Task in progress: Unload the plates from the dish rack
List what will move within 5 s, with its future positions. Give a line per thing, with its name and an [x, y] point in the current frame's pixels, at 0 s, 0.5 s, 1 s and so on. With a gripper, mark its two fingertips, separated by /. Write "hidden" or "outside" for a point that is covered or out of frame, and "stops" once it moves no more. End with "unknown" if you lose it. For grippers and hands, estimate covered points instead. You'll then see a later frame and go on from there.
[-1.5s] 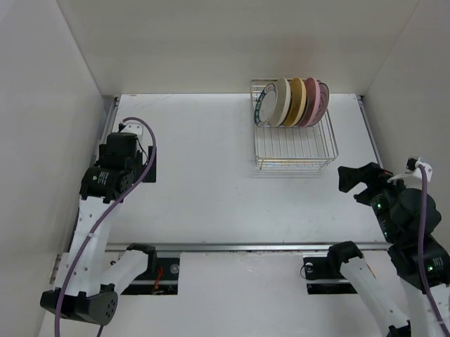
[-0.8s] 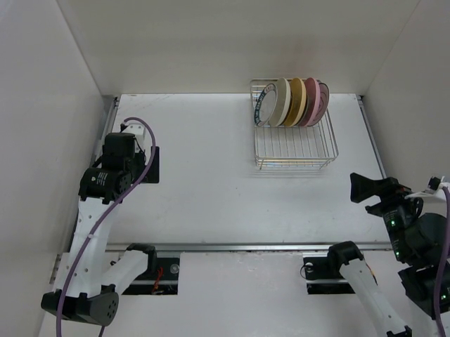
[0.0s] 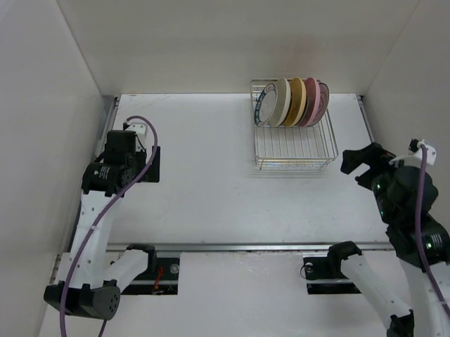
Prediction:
white plate with thin dark rim: [318, 105] [318, 105] [318, 105] [318, 105] [319, 103] [287, 117] [227, 150] [185, 173] stops
robot's left gripper: [123, 171]/[154, 172] [123, 171]/[154, 173] [126, 162]/[156, 165] [127, 164]/[156, 168] [128, 165]/[157, 169] [129, 165]/[158, 168] [125, 164]/[155, 167] [124, 165]/[154, 167] [125, 165]/[155, 168] [157, 157]/[181, 165] [190, 161]/[208, 169]
robot's right gripper: [346, 150]/[371, 162] [328, 89]/[345, 97] [331, 87]/[349, 97] [324, 100]/[334, 105] [329, 105]/[330, 105] [358, 70]/[359, 70] [230, 107]/[231, 107] [197, 163]/[197, 163] [207, 149]/[222, 148] [315, 73]/[333, 80] [316, 104]/[326, 107]

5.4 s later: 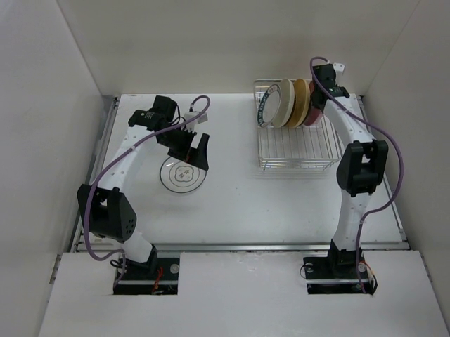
pink plate: [314, 102] [354, 55] [238, 144] [209, 164] [191, 116] [185, 117] [180, 119] [175, 121] stops
robot's left gripper: [191, 161]/[208, 168] [189, 157]/[207, 167] [179, 149]/[201, 159] [185, 162]/[188, 163] [171, 125]/[173, 125] [165, 131]/[167, 130] [154, 139]/[167, 125] [134, 125]/[154, 113] [135, 141]/[157, 133] [138, 143]/[160, 135] [139, 143]/[161, 136]
robot's right gripper: [327, 105]/[329, 105] [365, 69]/[367, 70] [243, 147]/[244, 146] [226, 157]/[227, 156] [240, 107]/[255, 107] [296, 86]/[315, 93] [316, 90]/[330, 96] [321, 100]/[329, 103] [318, 104]/[325, 107] [310, 108]/[317, 111] [310, 116]/[311, 116]

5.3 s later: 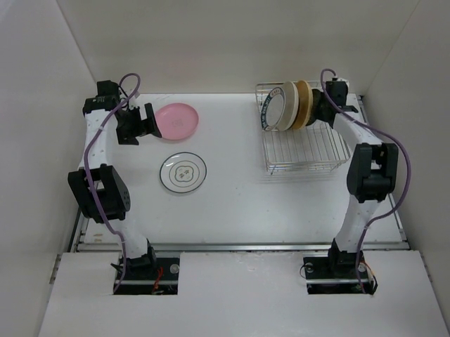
teal patterned plate: [311, 107] [342, 75] [265, 131] [226, 195] [223, 211] stops
robot's left gripper: [139, 143]/[161, 136] [139, 138]/[161, 133] [157, 144]/[179, 150] [152, 157]/[174, 162] [147, 165]/[171, 170] [144, 171]/[169, 176] [143, 173]/[168, 177] [146, 175]/[170, 178] stops
robot's right gripper: [317, 114]/[318, 114] [348, 86]/[349, 87] [247, 136]/[248, 135] [234, 201]/[234, 201] [231, 207]/[239, 205] [245, 157]/[263, 153] [315, 90]/[328, 95] [315, 94]/[323, 97] [317, 93]/[325, 96] [310, 92]/[323, 96] [306, 103]/[317, 106]

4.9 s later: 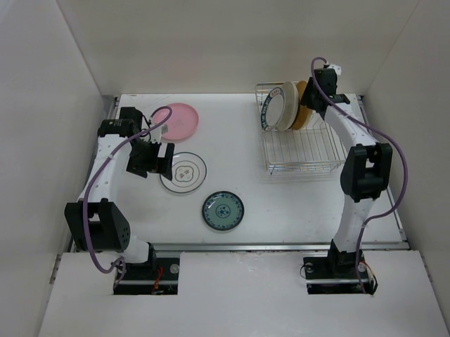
plain yellow plate: [302, 105] [302, 105] [303, 103] [310, 89] [341, 76] [256, 119] [200, 169] [191, 173] [192, 167] [190, 143] [181, 116]
robot's left gripper: [147, 176]/[172, 178] [148, 176]/[172, 178] [148, 176]/[172, 178] [147, 176]/[172, 178] [148, 175]/[172, 178] [153, 161]/[176, 166] [158, 161]/[175, 166] [166, 169]/[173, 171] [169, 173]/[171, 174] [174, 149]/[176, 149] [162, 121]/[164, 120]
robot's right gripper: [307, 101]/[318, 105] [311, 108]/[314, 109] [313, 106]/[316, 106] [321, 95]/[324, 96] [349, 87]/[352, 88] [256, 134]/[259, 133] [210, 166]/[212, 164] [202, 167]/[203, 166] [204, 166]/[205, 164] [225, 137]/[235, 136] [243, 116]/[254, 115]

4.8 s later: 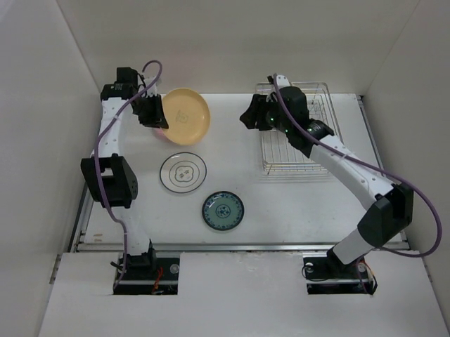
pink plate: [175, 121] [177, 120] [176, 125] [174, 130] stops
plain yellow plate: [183, 117] [177, 114] [176, 122] [173, 128] stops
brown-rimmed amber patterned plate: hidden hidden hidden hidden hidden [290, 110] [290, 110] [290, 110] [291, 110] [305, 98] [304, 96]
robot's left gripper: [165, 127]/[168, 126] [166, 128]/[167, 127] [161, 134]/[170, 125] [154, 137]/[169, 129] [149, 134]/[167, 130] [131, 117]/[154, 117] [142, 152]/[166, 154] [142, 151]/[166, 153] [142, 152]/[167, 154] [142, 155]/[167, 157] [138, 152]/[164, 155]
robot's right gripper: [241, 117]/[252, 117] [246, 118]/[258, 117] [252, 118]/[263, 117] [253, 119]/[265, 118] [256, 117]/[270, 117] [296, 93]/[313, 97] [304, 103]/[312, 106] [296, 110]/[304, 112] [298, 112]/[300, 112] [324, 94]/[324, 95] [320, 100]/[320, 100]

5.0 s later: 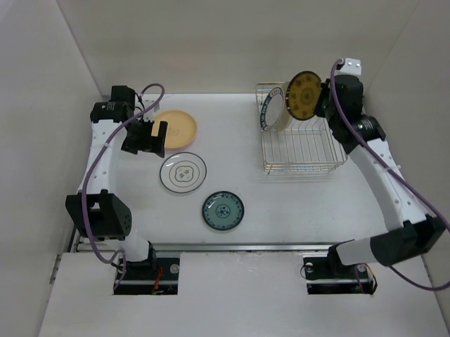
brown-rimmed amber patterned plate: [304, 95] [223, 191] [221, 213] stops
robot's left gripper: [138, 152]/[164, 155] [136, 164]/[163, 167] [135, 168]/[162, 171] [135, 168]/[162, 171] [136, 169]/[162, 173] [136, 171]/[162, 174] [137, 172]/[163, 175] stops
robot's right gripper: [319, 100]/[320, 100] [236, 181]/[236, 181] [232, 203]/[232, 203] [233, 196]/[241, 190] [259, 143]/[278, 141] [298, 96]/[318, 102] [298, 95]/[316, 102] [292, 103]/[308, 108] [288, 115]/[301, 118] [288, 115]/[295, 118] [292, 116]/[295, 117]

